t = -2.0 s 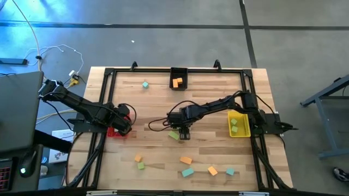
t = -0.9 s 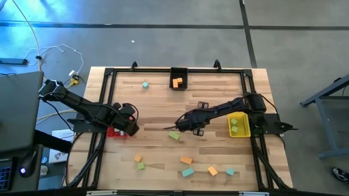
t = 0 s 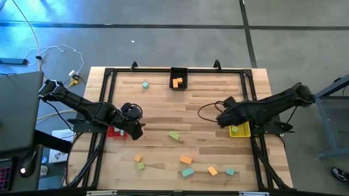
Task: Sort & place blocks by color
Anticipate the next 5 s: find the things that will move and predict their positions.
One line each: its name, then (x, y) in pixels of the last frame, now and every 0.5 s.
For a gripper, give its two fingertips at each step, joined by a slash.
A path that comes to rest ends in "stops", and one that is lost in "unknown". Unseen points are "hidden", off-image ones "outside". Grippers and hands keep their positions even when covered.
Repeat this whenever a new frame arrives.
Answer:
robot's left gripper: (143, 118)/(145, 124) (143, 118)/(146, 124) (143, 118)/(146, 124) (143, 118)/(146, 124) (143, 118)/(146, 124) (144, 111)/(147, 117) (149, 90)/(154, 96) (143, 72)/(148, 77) (140, 71)/(146, 74) (143, 78)/(148, 81) (143, 79)/(148, 83)
robot's right gripper: (229, 109)/(232, 107) (236, 121)/(239, 120) (237, 126)/(241, 125) (236, 126)/(242, 125) (231, 121)/(237, 120) (215, 117)/(221, 114) (213, 116)/(218, 113) stops

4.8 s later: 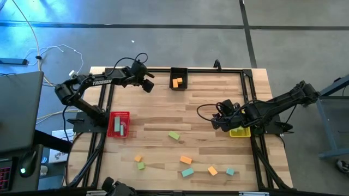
robot's left gripper: (143, 79)/(148, 83) (143, 80)/(148, 83) (143, 83)/(148, 87) (144, 85)/(149, 88) (146, 88)/(148, 90) (146, 97)/(147, 100) (132, 113)/(133, 116) (121, 116)/(123, 118) stops
robot's right gripper: (213, 115)/(218, 111) (213, 115)/(218, 111) (213, 115)/(218, 111) (213, 115)/(218, 111) (212, 115)/(217, 111) (204, 115)/(208, 110) (203, 113)/(207, 109) (203, 114)/(207, 110) (201, 126)/(204, 121) (191, 131)/(193, 125) (185, 127)/(187, 121)

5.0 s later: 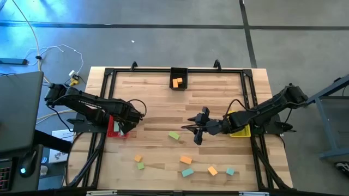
robot's left gripper: (118, 115)/(122, 121) (123, 113)/(127, 119) (137, 113)/(140, 119) stops
robot's right gripper: (185, 127)/(187, 121) (177, 120)/(179, 113) (180, 139)/(182, 132) (181, 144)/(182, 137) (183, 149)/(184, 142) (186, 157)/(188, 150) (187, 162)/(188, 155) (185, 164)/(187, 157) (185, 164)/(187, 158) (185, 152)/(186, 148) (180, 125)/(181, 122)

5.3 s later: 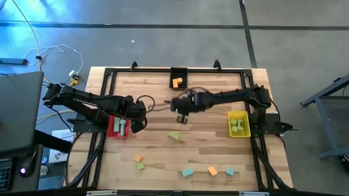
robot's left gripper: (138, 112)/(141, 118) (142, 112)/(144, 119) (145, 112)/(146, 119) (146, 112)/(147, 119) (146, 115)/(147, 121) (144, 124)/(145, 131) (139, 137)/(138, 144) (137, 145)/(135, 153) (138, 147)/(136, 154) (139, 150)/(137, 157) (140, 154)/(137, 161)
robot's right gripper: (181, 108)/(182, 105) (180, 81)/(182, 78) (176, 72)/(178, 70) (179, 74)/(181, 72) (181, 74)/(185, 69) (180, 76)/(184, 70) (179, 84)/(183, 77) (182, 88)/(185, 81) (186, 89)/(189, 82) (187, 89)/(191, 83) (188, 90)/(192, 84)

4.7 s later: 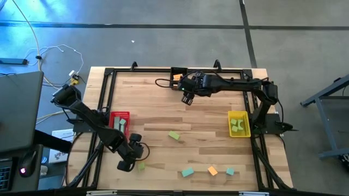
robot's left gripper: (140, 153)/(137, 160) (140, 153)/(138, 160) (144, 153)/(142, 156) (152, 139)/(151, 143) (163, 119)/(162, 122) (171, 94)/(171, 97) (170, 74)/(172, 77) (171, 72)/(173, 75) (174, 73)/(175, 76) stops
robot's right gripper: (187, 90)/(191, 83) (189, 90)/(193, 84) (189, 90)/(193, 84) (190, 90)/(194, 83) (190, 100)/(193, 93) (189, 100)/(193, 93) (189, 97)/(193, 90) (188, 91)/(192, 84) (191, 85)/(195, 78) (184, 89)/(188, 83) (181, 96)/(185, 90)

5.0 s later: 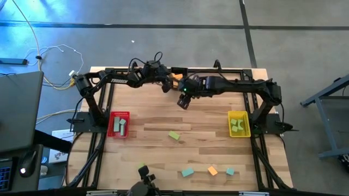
robot's left gripper: (173, 74)/(174, 77) (173, 70)/(175, 74) (172, 76)/(174, 79) (173, 76)/(175, 80) (172, 76)/(174, 81) (163, 83)/(164, 89) (156, 100)/(157, 106) (152, 109)/(152, 116) stops
robot's right gripper: (181, 96)/(185, 90) (176, 104)/(181, 98) (176, 108)/(181, 102) (176, 112)/(181, 105) (176, 114)/(181, 107) (174, 119)/(179, 113) (172, 125)/(177, 118) (170, 130)/(175, 123) (171, 137)/(175, 130) stops

